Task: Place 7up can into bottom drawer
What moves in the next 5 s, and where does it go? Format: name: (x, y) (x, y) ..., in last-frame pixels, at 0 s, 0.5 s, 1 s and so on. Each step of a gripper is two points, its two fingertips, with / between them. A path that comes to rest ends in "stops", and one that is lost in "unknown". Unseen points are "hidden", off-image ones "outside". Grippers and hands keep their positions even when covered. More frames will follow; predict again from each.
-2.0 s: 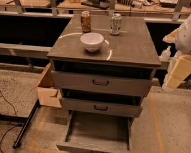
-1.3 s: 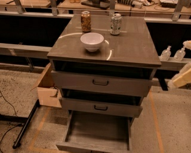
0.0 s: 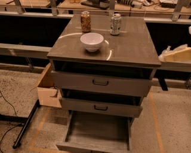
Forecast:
robot gripper with yellow fingers: (159, 58)/(190, 30) (142, 47)/(174, 27) (131, 39)/(163, 24) (121, 34)/(150, 21) (115, 31)/(143, 19) (110, 30)/(138, 18) (106, 29)/(133, 19) (104, 29)/(130, 20) (101, 29)/(127, 20) (104, 27)/(121, 20) (108, 24)/(121, 19)

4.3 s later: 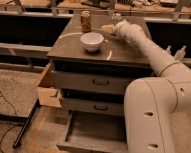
silver-green 7up can: (116, 24) (114, 23) (117, 21) (128, 17) (138, 22) (142, 28) (141, 27) (142, 31) (141, 39) (136, 52) (130, 70)
robot gripper with yellow fingers: (102, 28)/(124, 20) (107, 25)/(120, 20) (111, 22)/(123, 18) (121, 18)/(135, 14) (130, 24)/(144, 19) (134, 30)/(148, 24) (133, 30)/(147, 23) (134, 33)/(148, 27) (132, 42)/(147, 36) (128, 56)/(143, 48) (122, 75)/(136, 64)

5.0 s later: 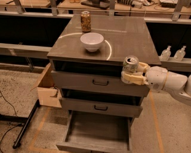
silver-green 7up can: (130, 70) (127, 76) (121, 88) (113, 102) (109, 111) (107, 116) (108, 121) (111, 127) (109, 129) (108, 131) (107, 130)
robot gripper with yellow fingers: (122, 75)/(136, 64) (119, 81)/(133, 70) (113, 93)/(126, 81) (107, 109)/(118, 95) (103, 117)/(112, 103) (101, 122)/(109, 108) (103, 127)/(109, 113) (106, 132)/(111, 119) (105, 134)/(109, 122) (104, 135)/(108, 124) (103, 135)/(107, 124)

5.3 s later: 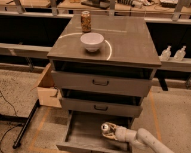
silver-green 7up can: (106, 129) (104, 128) (100, 127) (97, 127) (94, 127) (92, 127) stops
robot gripper with yellow fingers: (102, 134)/(107, 123) (100, 133)/(104, 122) (97, 132)/(101, 121) (94, 131)/(97, 121) (92, 131)/(95, 121) (90, 131)/(93, 121) (89, 131)/(92, 121) (89, 133)/(93, 121) (90, 139)/(95, 120) (95, 136)/(99, 120) (99, 134)/(104, 121)

